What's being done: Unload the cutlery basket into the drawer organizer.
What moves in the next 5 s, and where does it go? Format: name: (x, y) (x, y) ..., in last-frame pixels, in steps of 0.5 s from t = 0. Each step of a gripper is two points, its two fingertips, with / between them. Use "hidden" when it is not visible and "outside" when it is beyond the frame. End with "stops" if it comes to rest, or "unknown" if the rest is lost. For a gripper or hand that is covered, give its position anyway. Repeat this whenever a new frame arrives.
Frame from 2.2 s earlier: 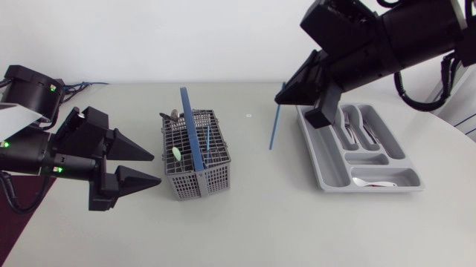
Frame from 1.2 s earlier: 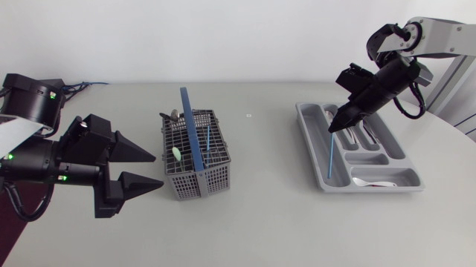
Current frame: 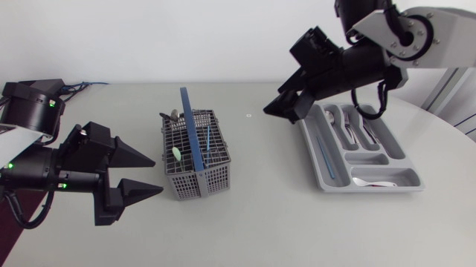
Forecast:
blue chopstick: (207, 150) (207, 150) (207, 150) (207, 150) (207, 146) (212, 130) (232, 116) (301, 122) (332, 138) (333, 156) (322, 161)
robot's left gripper: (156, 170)/(165, 204) (153, 171)/(163, 204) (151, 168)/(161, 201) (151, 166)/(161, 198) (151, 165)/(162, 197) (150, 165)/(161, 198) (149, 166)/(160, 201) stops
robot's right gripper: (263, 114)/(279, 94) (223, 149)/(236, 127) (205, 149)/(217, 132) (203, 140)/(207, 136) (201, 134)/(201, 133) (206, 113)/(206, 113) (223, 88)/(223, 88) (312, 87)/(312, 87) (333, 120)/(333, 120) (321, 139)/(322, 139) (312, 117)/(328, 112)

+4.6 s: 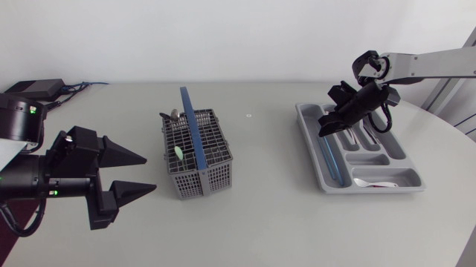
blue chopstick: (333, 159) (320, 161) stops
gray cutlery basket with blue handle: (197, 151) (197, 151) (197, 151) (197, 151) (202, 154) (205, 154) (207, 151) (210, 149) stops
light green spoon: (183, 163) (183, 163) (183, 163) (183, 163) (195, 169) (199, 170) (206, 167) (213, 164) (219, 163) (225, 161) (231, 158)
metal spoon: (174, 131) (174, 131) (174, 131) (174, 131) (173, 136) (173, 138) (174, 138) (174, 139) (174, 142) (175, 147) (177, 152)
metal spoon: (177, 129) (177, 129) (177, 129) (177, 129) (177, 134) (177, 136) (177, 136) (178, 136) (177, 139) (177, 143) (177, 147)
robot's left gripper: (148, 166)/(159, 201) (144, 166)/(156, 200) (137, 155)/(151, 182) (152, 158)/(156, 164) (187, 194)/(188, 198) (163, 171)/(165, 175) (152, 134)/(155, 136) (161, 129)/(163, 130) (168, 138)/(170, 139) (165, 151)/(167, 153) (166, 163)/(168, 165)
robot's right gripper: (320, 137)/(321, 137) (308, 107)/(327, 101) (257, 127)/(274, 115) (234, 151)/(236, 150) (210, 169)/(210, 169) (210, 154)/(210, 154) (229, 148)/(229, 148) (250, 163)/(250, 163) (247, 163)/(247, 163) (253, 138)/(253, 138) (254, 133)/(254, 133)

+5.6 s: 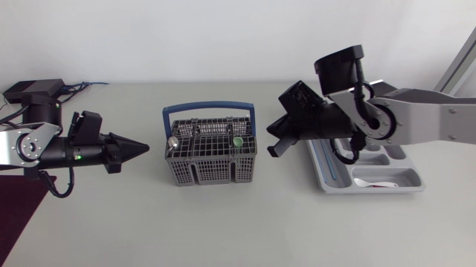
robot's left gripper: (150, 152)/(154, 156) (138, 144)/(150, 161) (138, 155)/(152, 177) (145, 155)/(158, 180) (191, 136)/(200, 169) (229, 132)/(233, 164) (238, 131)/(239, 155) (238, 138)/(240, 163) (245, 138)/(248, 163) (237, 134)/(242, 154) (240, 129)/(250, 149)
robot's right gripper: (267, 132)/(268, 131) (247, 144)/(264, 123) (237, 158)/(252, 135) (234, 149)/(248, 127) (252, 160)/(267, 134) (260, 172)/(275, 146) (259, 176)/(273, 149) (263, 178)/(277, 152) (273, 179)/(288, 151) (278, 186)/(292, 156) (277, 190)/(290, 162)

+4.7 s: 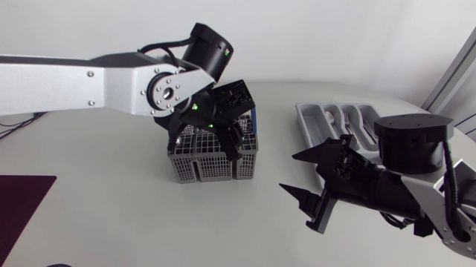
light green spoon: hidden hidden hidden hidden (239, 151) (239, 150) (239, 147) (239, 144) (239, 136) hidden hidden
robot's left gripper: (236, 125)/(244, 145) (237, 137)/(248, 156) (234, 136)/(245, 154) (239, 136)/(244, 144) (240, 138)/(242, 141) (240, 133)/(242, 136) (240, 123)/(242, 126) (239, 121)/(241, 125) (239, 114)/(241, 118) (236, 96)/(238, 100) (238, 107)/(242, 110)
robot's right gripper: (279, 187)/(293, 158) (274, 181)/(287, 156) (270, 172)/(283, 151) (270, 171)/(283, 150) (270, 171)/(283, 149) (270, 168)/(283, 146) (270, 166)/(283, 144) (268, 169)/(281, 145) (270, 168)/(283, 143) (268, 167)/(284, 138) (271, 154)/(295, 125)

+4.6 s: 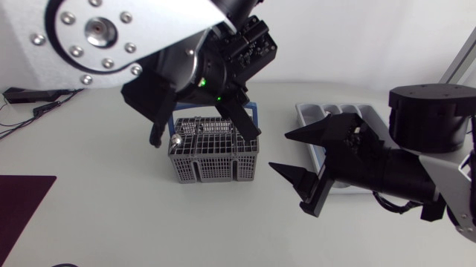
light green spoon: hidden hidden hidden (266, 127) (268, 126) (276, 129) (307, 145) (338, 162) (359, 173) (367, 177) (374, 180)
robot's left gripper: (235, 95)/(237, 99) (241, 108)/(245, 111) (255, 114)/(258, 117) (258, 118)/(261, 120) (258, 119)/(262, 122) (258, 119)/(261, 122) (241, 98)/(267, 116) (191, 80)/(223, 101) (160, 125)/(188, 147) (155, 128)/(183, 151) (152, 131)/(180, 154)
robot's right gripper: (268, 166)/(285, 137) (272, 155)/(295, 126) (263, 157)/(285, 130) (258, 142)/(274, 123) (259, 137)/(268, 127) (263, 132)/(265, 131) (261, 145)/(262, 143) (309, 163)/(310, 161) (358, 175)/(358, 173) (372, 183)/(372, 182) (370, 184)/(368, 175)

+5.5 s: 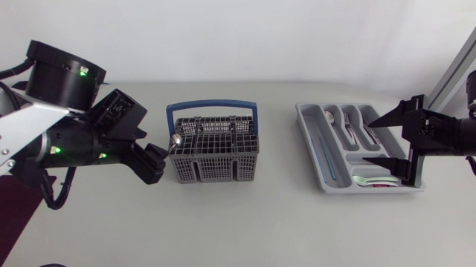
metal spoon: (180, 154) hidden hidden hidden hidden hidden hidden hidden (194, 131) (204, 132) (214, 133)
robot's left gripper: (146, 140)/(174, 165) (156, 141)/(182, 169) (164, 141)/(187, 166) (164, 147)/(181, 165) (169, 148)/(179, 158) (172, 150)/(176, 154) (167, 137)/(171, 140) (149, 112)/(154, 116) (182, 122)/(186, 125) (200, 124)/(205, 125) (204, 124)/(208, 126)
robot's right gripper: (361, 162)/(367, 128) (326, 167)/(339, 128) (283, 175)/(300, 137) (266, 180)/(283, 143) (260, 183)/(277, 143) (258, 183)/(274, 143) (253, 184)/(269, 143) (247, 179)/(268, 136) (236, 177)/(261, 131) (219, 168)/(242, 131) (209, 144)/(223, 124)

